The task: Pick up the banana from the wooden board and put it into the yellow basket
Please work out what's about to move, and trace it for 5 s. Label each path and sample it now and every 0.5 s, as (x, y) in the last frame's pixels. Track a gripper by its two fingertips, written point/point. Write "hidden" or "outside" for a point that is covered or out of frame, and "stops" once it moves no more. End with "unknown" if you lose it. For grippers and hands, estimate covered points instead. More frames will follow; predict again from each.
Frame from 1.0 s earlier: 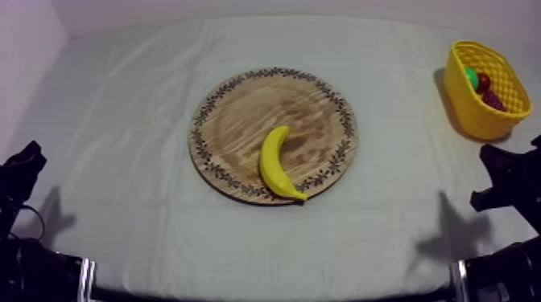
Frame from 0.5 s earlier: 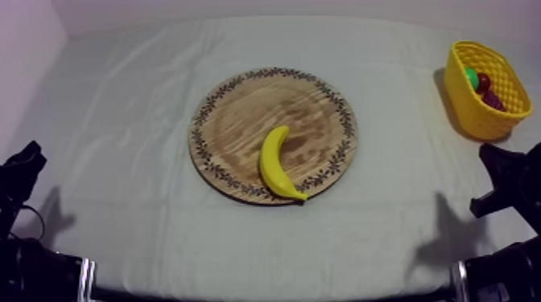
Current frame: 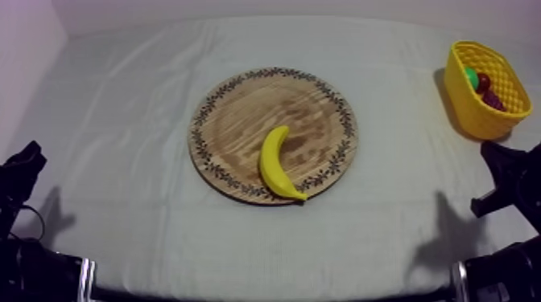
yellow banana: (275, 164) (275, 164) (275, 164) (275, 164) (275, 164) (275, 164) (275, 164) (275, 164) (275, 164) (281, 155) (362, 79)
robot's right gripper: (490, 155)/(491, 154) (504, 139)/(505, 139) (525, 71)/(525, 71) (482, 8)/(482, 8) (366, 50)/(366, 49) (300, 92)/(313, 86) (265, 126)/(325, 99) (258, 154)/(313, 129) (262, 169)/(305, 146) (277, 151)/(299, 138) (348, 74)/(372, 67)

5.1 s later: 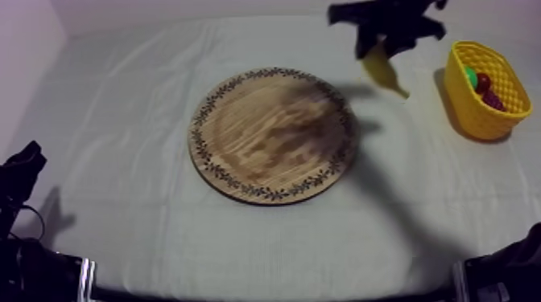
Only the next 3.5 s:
yellow banana: (378, 63) (471, 43) (484, 62) (480, 93) (481, 98) stops
robot's right gripper: (370, 54)/(394, 50) (466, 32)/(487, 36) (484, 42)/(509, 50) (492, 27)/(526, 39) (526, 30)/(534, 33) (531, 80)/(533, 80) (514, 143)/(514, 143) (498, 165)/(498, 165)

